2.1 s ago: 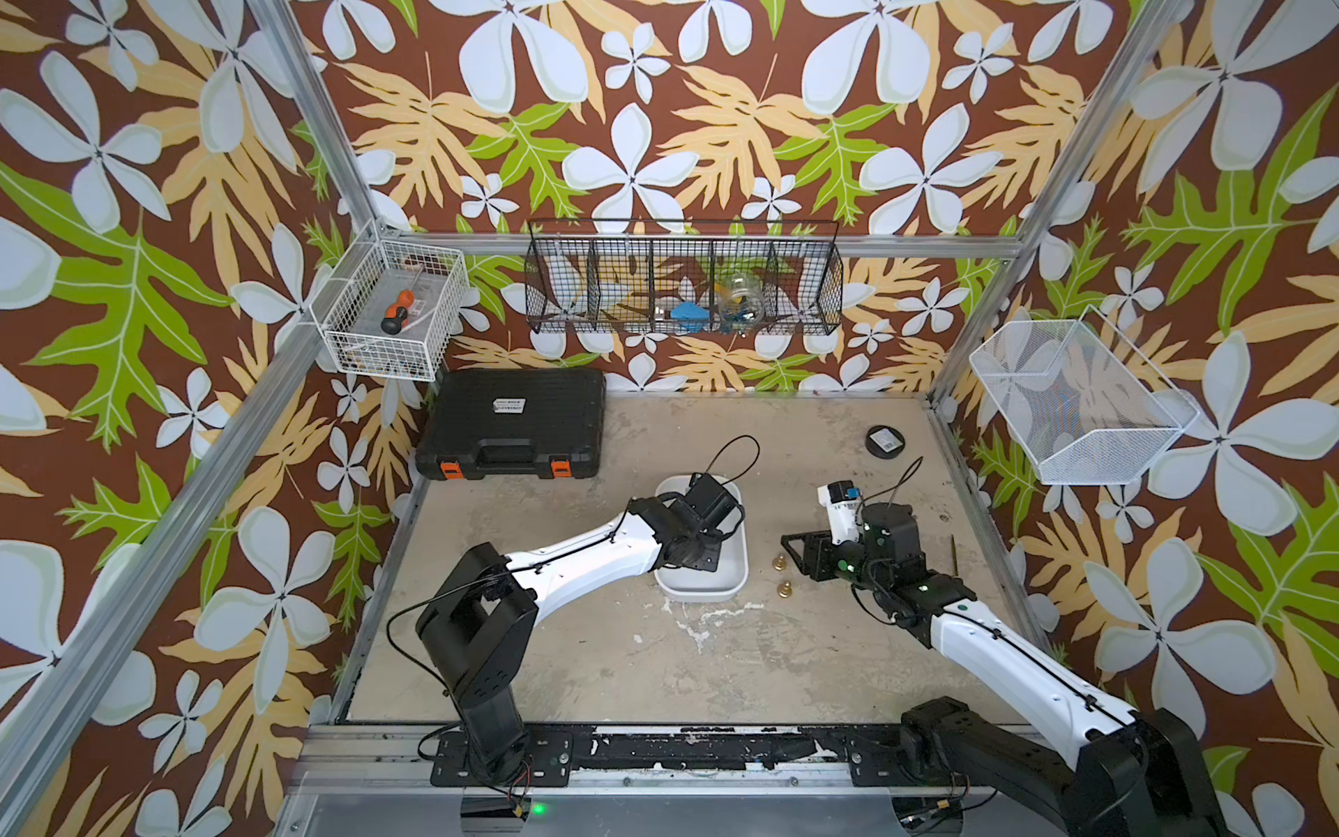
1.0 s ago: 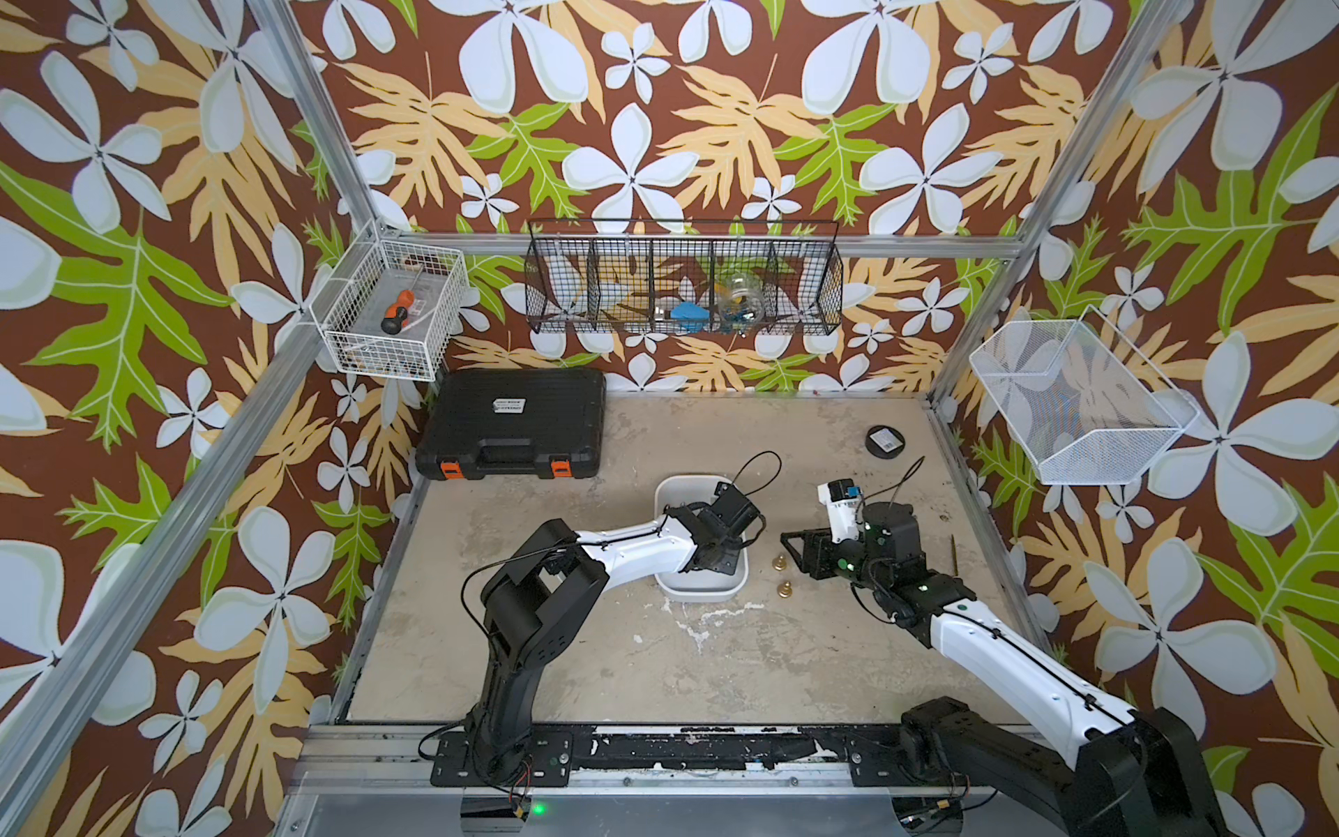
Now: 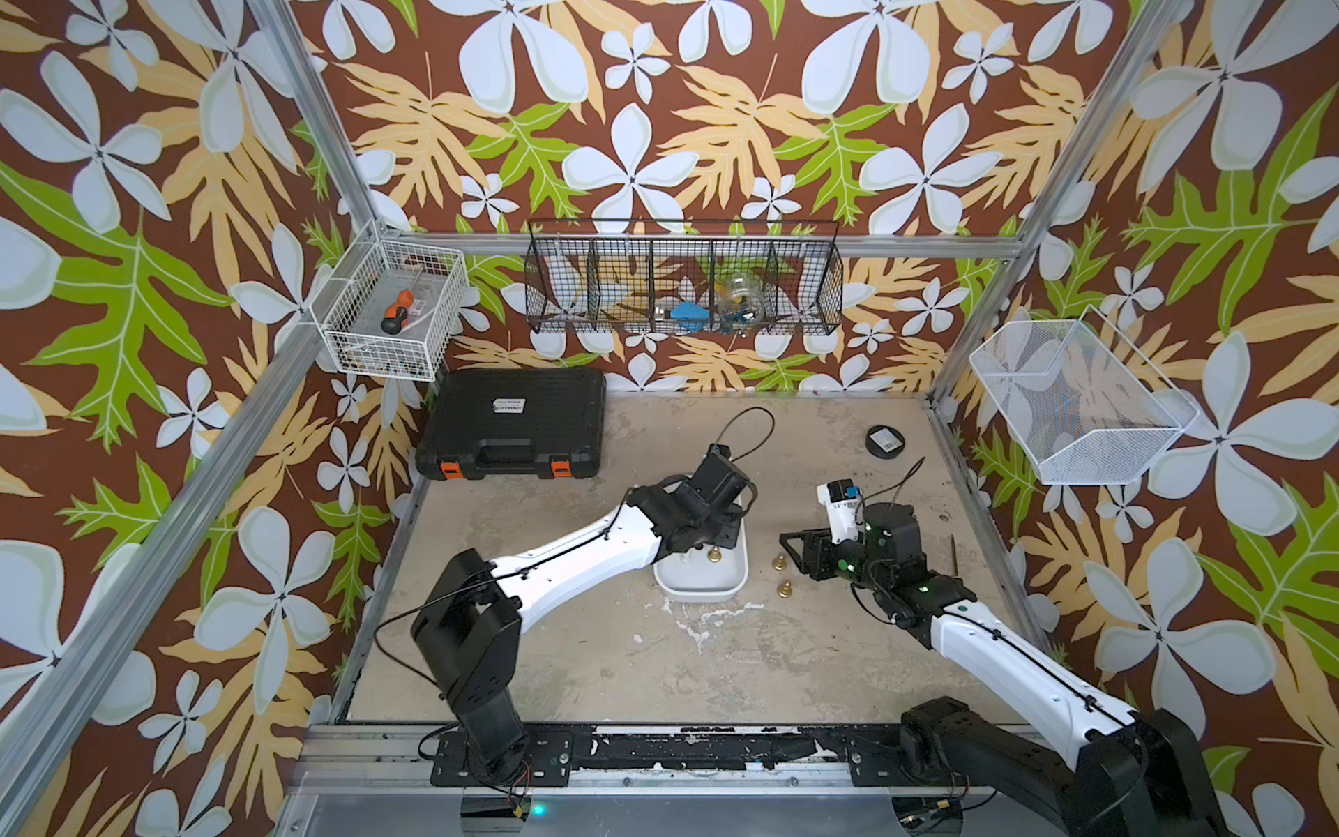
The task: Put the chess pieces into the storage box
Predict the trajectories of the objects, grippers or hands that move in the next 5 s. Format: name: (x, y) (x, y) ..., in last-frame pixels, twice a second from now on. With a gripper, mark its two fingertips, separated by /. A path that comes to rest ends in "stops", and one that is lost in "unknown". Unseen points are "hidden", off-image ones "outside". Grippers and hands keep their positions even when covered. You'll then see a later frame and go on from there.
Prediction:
silver chess piece: hidden (575, 573) (575, 573) hidden hidden hidden hidden hidden hidden (703, 511) (703, 511)
robot's left gripper: (711, 516)/(730, 521) (560, 550)/(584, 543) (561, 564)/(583, 558) (565, 573)/(579, 569) (571, 571)/(576, 569) (606, 524)/(611, 523) (710, 469)/(715, 470) (716, 487)/(721, 488) (716, 490)/(720, 491) stops
robot's right gripper: (780, 539)/(800, 536) (729, 566)/(744, 551) (730, 562)/(746, 547) (730, 563)/(746, 548) (729, 563)/(746, 548) (737, 554)/(756, 539) (791, 524)/(814, 523) stops

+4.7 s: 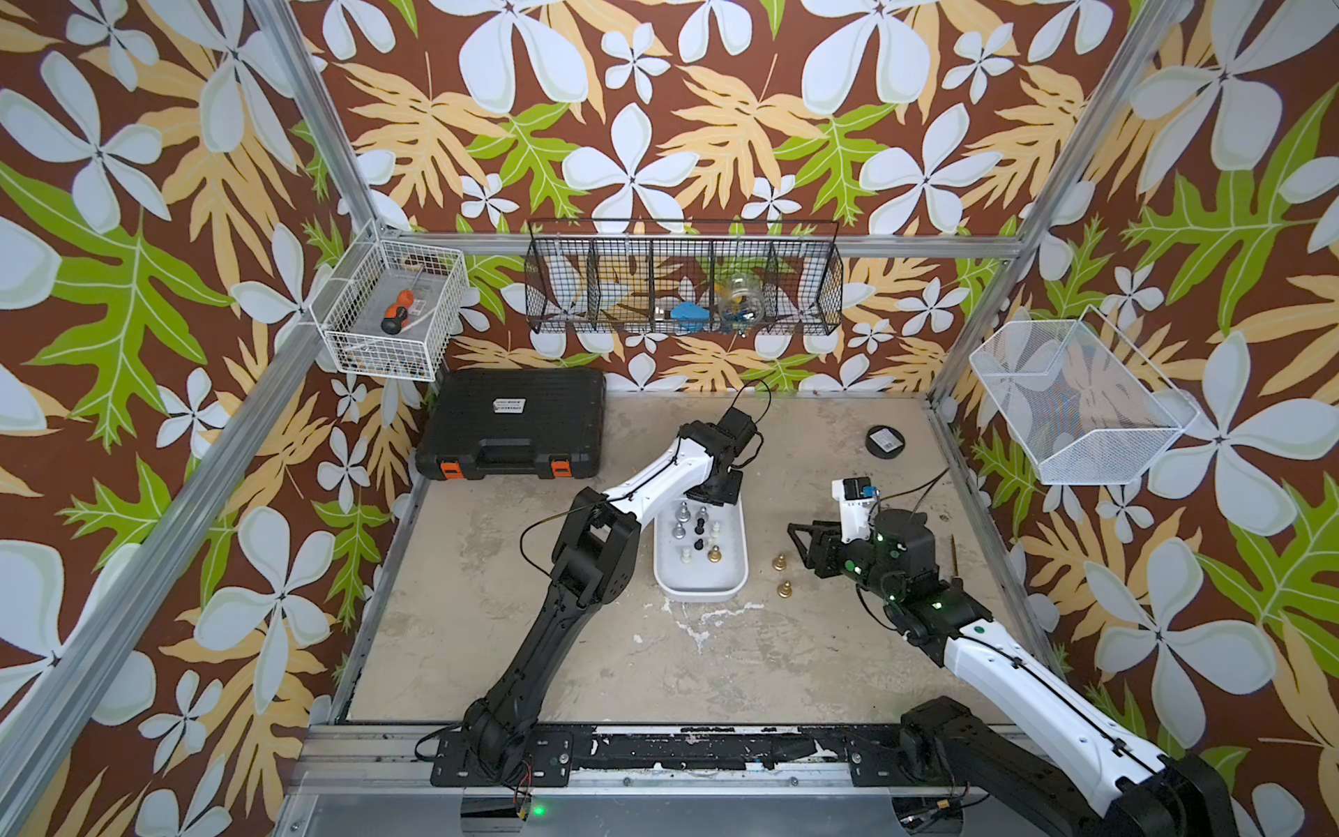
robot's left gripper: (714, 498)/(719, 499) (712, 498)/(718, 499) (711, 485)/(726, 489) (706, 455)/(726, 457) (661, 519)/(685, 525) (648, 542)/(672, 548) (647, 546)/(671, 552) (633, 554)/(658, 558) (607, 571)/(632, 569) (594, 592)/(621, 590) (599, 608)/(626, 608)
robot's right gripper: (789, 528)/(811, 525) (788, 529)/(811, 526) (787, 527)/(810, 524) (781, 539)/(802, 538) (774, 554)/(794, 552) (771, 557)/(785, 555) (778, 557)/(783, 556) (781, 535)/(787, 534) (756, 511)/(762, 510) (711, 544)/(715, 541) (683, 551)/(688, 547)

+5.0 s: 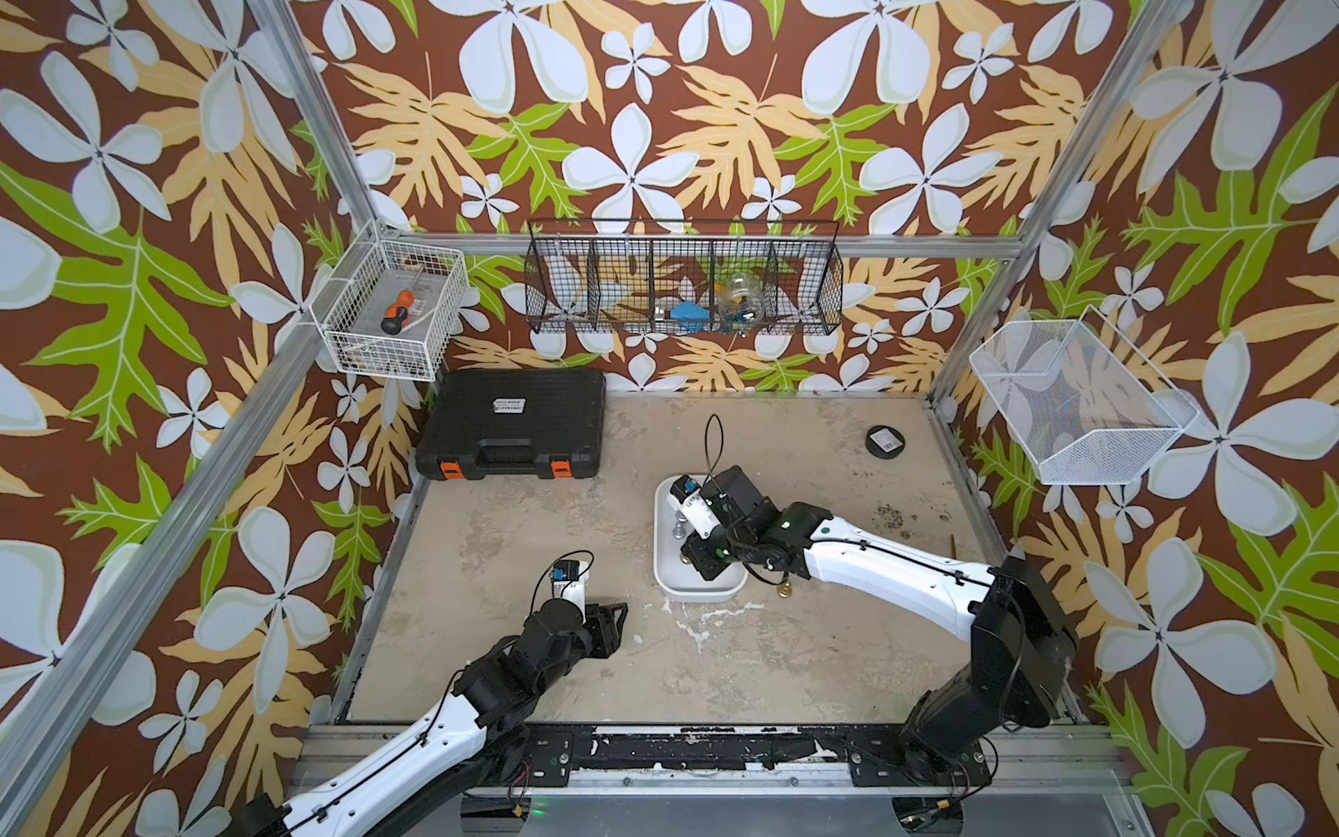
robot's left gripper: (599, 608)/(626, 608) (600, 606)/(627, 607) (601, 606)/(628, 607) (602, 606)/(629, 607) (603, 606)/(630, 607) (603, 606)/(630, 607) (602, 606)/(630, 607) (602, 604)/(631, 606) (632, 521)/(663, 525) (715, 577)/(742, 598) (704, 584)/(732, 604)
robot's right gripper: (683, 551)/(688, 547) (672, 534)/(676, 531) (674, 538)/(679, 534) (675, 538)/(679, 535) (675, 540)/(680, 537) (674, 544)/(679, 540) (673, 544)/(680, 539) (667, 532)/(679, 523) (758, 513)/(778, 509) (786, 578)/(805, 576) (780, 582)/(795, 580)

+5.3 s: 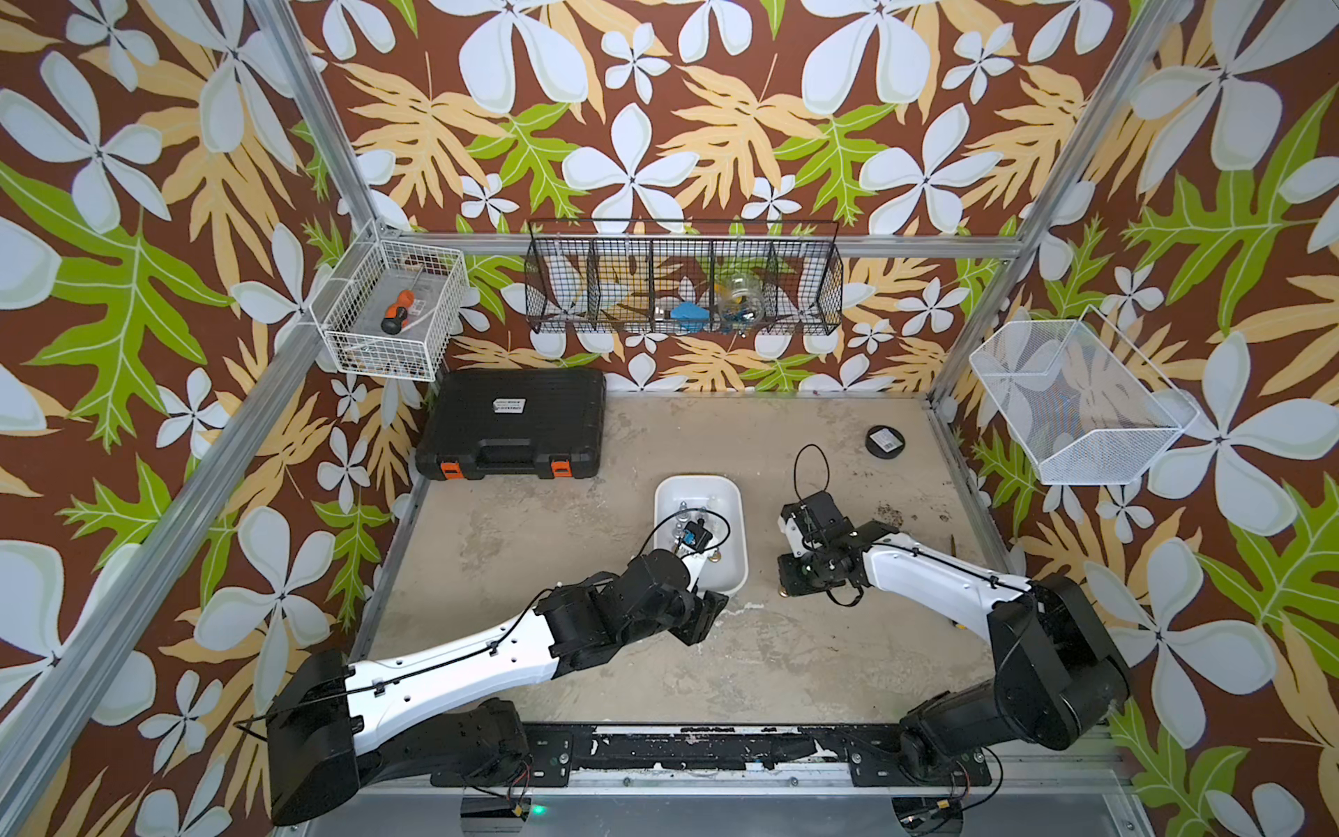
gold chess piece: (785, 588) (785, 574) (756, 544) (724, 575) hidden hidden hidden hidden hidden (701, 567) (701, 567)
robot's left gripper: (698, 582)/(726, 601) (669, 567)/(700, 581) (597, 568)/(626, 564) (589, 599)/(618, 595) (587, 594)/(617, 592) (588, 593)/(619, 592) (590, 595)/(620, 594) (590, 595)/(621, 594) (592, 595)/(622, 594) (559, 539)/(597, 530) (480, 565)/(527, 540)
robot's right gripper: (782, 583)/(794, 581) (783, 575)/(789, 573) (744, 531)/(749, 528) (715, 572)/(720, 569) (695, 566)/(700, 562) (699, 570)/(705, 567) (699, 571)/(704, 567) (697, 565)/(702, 562) (690, 558)/(703, 548) (763, 498)/(793, 491) (833, 524)/(871, 527)

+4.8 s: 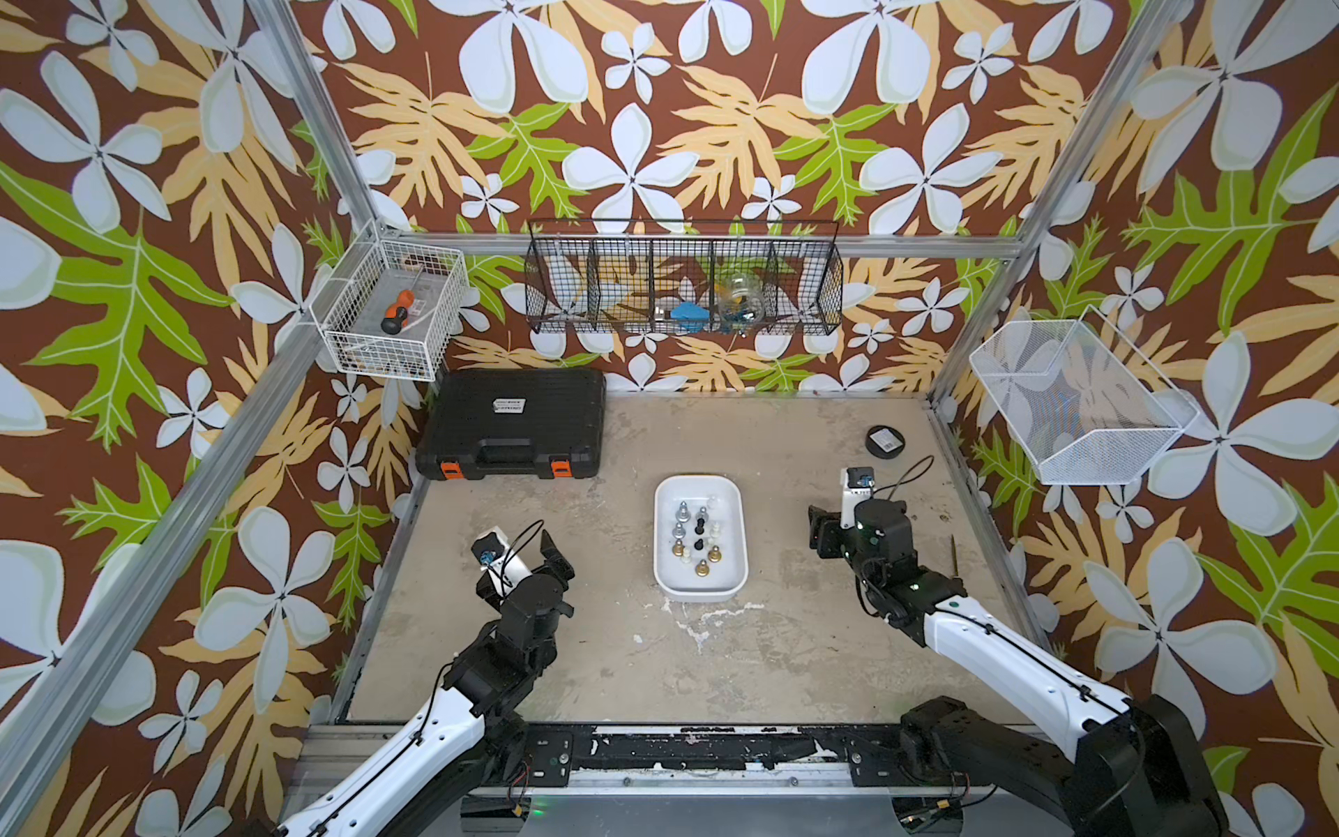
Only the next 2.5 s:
robot's left gripper: (501, 556)/(544, 534) (462, 570)/(518, 540) (467, 547)/(524, 524) (478, 527)/(535, 512) (492, 524)/(547, 514) (494, 513)/(547, 504)
robot's right gripper: (812, 509)/(848, 508) (858, 517)/(907, 528) (886, 534)/(940, 553) (894, 517)/(946, 537) (880, 514)/(932, 528) (856, 506)/(910, 509)

